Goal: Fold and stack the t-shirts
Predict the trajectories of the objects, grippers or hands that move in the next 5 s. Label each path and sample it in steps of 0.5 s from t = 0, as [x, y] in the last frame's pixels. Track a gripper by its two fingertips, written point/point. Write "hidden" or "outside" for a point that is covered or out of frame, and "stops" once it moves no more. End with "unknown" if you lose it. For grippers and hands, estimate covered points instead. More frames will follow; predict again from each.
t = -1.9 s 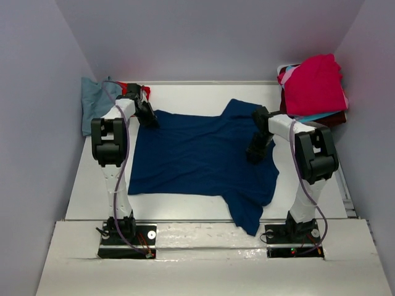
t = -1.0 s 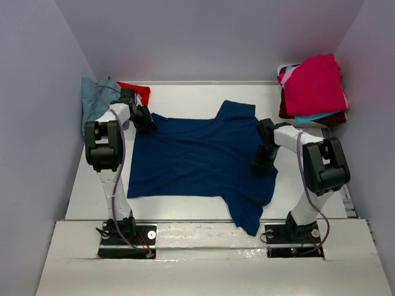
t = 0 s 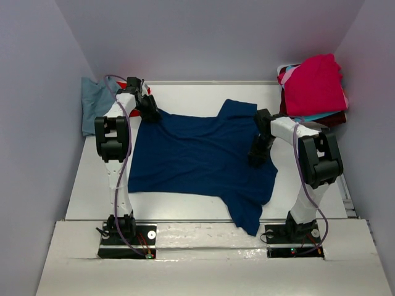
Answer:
robot's left gripper: [157, 122]/[163, 119] [151, 125]/[158, 122] [148, 151]/[155, 148] [147, 158]/[154, 155] [151, 167]/[155, 165] [156, 180]/[158, 179] [154, 180]/[157, 178] [153, 148]/[159, 144] [154, 126]/[160, 122] stops
robot's right gripper: [250, 164]/[256, 166] [253, 161]/[259, 164] [253, 169]/[259, 172] [248, 174]/[255, 176] [246, 184]/[252, 186] [250, 192]/[256, 194] [252, 194]/[259, 197] [243, 152]/[251, 156] [244, 130]/[251, 133] [248, 113]/[251, 115] [253, 117]/[253, 117]

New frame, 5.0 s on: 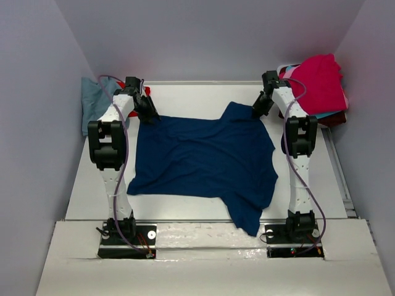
dark blue t-shirt: [209, 160] [208, 158] [208, 158] [208, 158] [208, 158] [208, 158] [208, 158] [209, 160] [210, 163] [211, 166] [212, 168]
robot's left gripper: [155, 123]/[160, 120] [154, 123]/[159, 120] [154, 124]/[160, 121] [159, 126]/[165, 123] [155, 147]/[160, 144] [143, 147]/[150, 145] [139, 150]/[148, 148] [138, 152]/[149, 149] [140, 161]/[150, 158] [141, 176]/[152, 172] [138, 179]/[149, 174]
robot's right gripper: [253, 117]/[253, 117] [248, 111]/[250, 112] [243, 105]/[252, 109] [248, 107]/[258, 111] [242, 142]/[249, 144] [243, 154]/[251, 156] [245, 148]/[255, 150] [247, 157]/[257, 159] [248, 166]/[258, 168] [249, 178]/[259, 180] [250, 185]/[260, 188]

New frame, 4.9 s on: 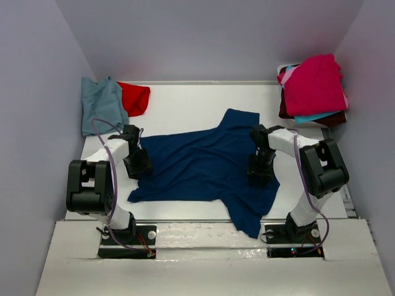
robot's left gripper: [140, 179]/[150, 175] [137, 171]/[148, 166] [136, 156]/[147, 152] [135, 148]/[145, 144] [139, 142]/[150, 139] [146, 140]/[156, 136] [147, 141]/[158, 138] [148, 144]/[159, 141] [148, 146]/[159, 143] stops
robot's right gripper: [250, 185]/[261, 187] [246, 170]/[256, 173] [242, 149]/[252, 152] [239, 121]/[249, 125] [245, 119]/[252, 121] [247, 122]/[249, 123] [243, 118]/[251, 120] [244, 117]/[254, 119] [243, 111]/[252, 114] [240, 112]/[249, 115] [233, 111]/[243, 113]

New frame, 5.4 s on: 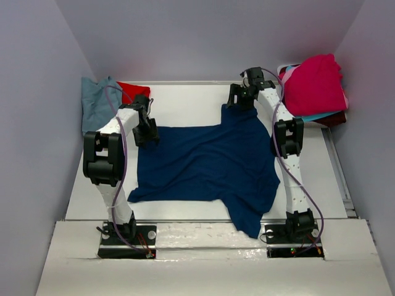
robot's left gripper: [147, 148]/[157, 145] [149, 148]/[159, 146] [149, 147]/[160, 145] [147, 136]/[157, 133] [141, 137]/[151, 133] [140, 130]/[150, 126] [140, 131]/[149, 127] [138, 132]/[148, 128] [137, 132]/[147, 129] [139, 132]/[148, 128] [141, 130]/[151, 126]
robot's right gripper: [226, 108]/[238, 110] [222, 106]/[235, 108] [221, 105]/[234, 106] [227, 100]/[242, 103] [228, 104]/[243, 108] [228, 99]/[244, 103] [235, 98]/[250, 104] [242, 93]/[256, 99] [240, 96]/[254, 103] [237, 96]/[251, 102] [235, 98]/[247, 103]

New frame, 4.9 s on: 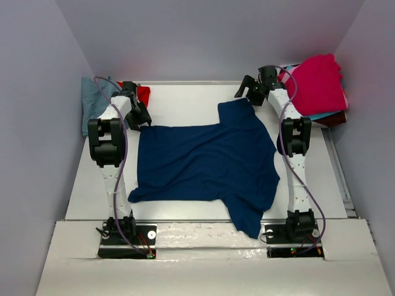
dark blue t-shirt: [212, 163] [212, 163] [212, 163] [211, 163] [211, 163] [211, 162] [210, 158] [209, 154] stops
robot's left gripper: [141, 130]/[150, 126] [142, 131]/[151, 126] [139, 137]/[148, 133] [141, 135]/[145, 133] [143, 133]/[143, 133] [148, 124]/[148, 124] [148, 119]/[148, 119] [145, 110]/[145, 110] [143, 115]/[143, 115] [147, 116]/[147, 116] [147, 119]/[147, 119]
robot's right gripper: [235, 97]/[248, 103] [235, 100]/[246, 105] [238, 103]/[244, 106] [241, 106]/[243, 107] [243, 108]/[243, 108] [245, 103]/[245, 103] [248, 89]/[248, 89] [249, 88]/[249, 88] [250, 97]/[250, 97] [253, 94]/[253, 94] [251, 103]/[251, 103]

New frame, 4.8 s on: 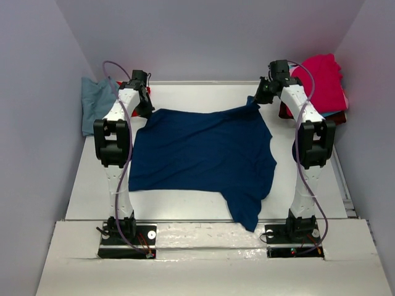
dark blue t-shirt: [208, 154] [207, 154] [207, 157] [207, 160] [207, 162] stops
robot's left gripper: [148, 117]/[148, 117] [145, 113]/[145, 113] [144, 129]/[144, 129] [138, 129]/[138, 129] [134, 134]/[134, 134] [135, 134]/[135, 134] [133, 134]/[137, 133] [131, 133]/[136, 130] [133, 128]/[139, 126] [135, 126]/[141, 124] [137, 127]/[141, 125]
robot's right gripper: [252, 101]/[252, 101] [251, 103]/[251, 103] [250, 108]/[250, 108] [253, 123]/[253, 123] [259, 129]/[259, 129] [262, 131]/[262, 131] [262, 132]/[262, 132] [262, 137]/[262, 137] [257, 142]/[268, 146] [257, 130]/[266, 134] [256, 128]/[262, 131]

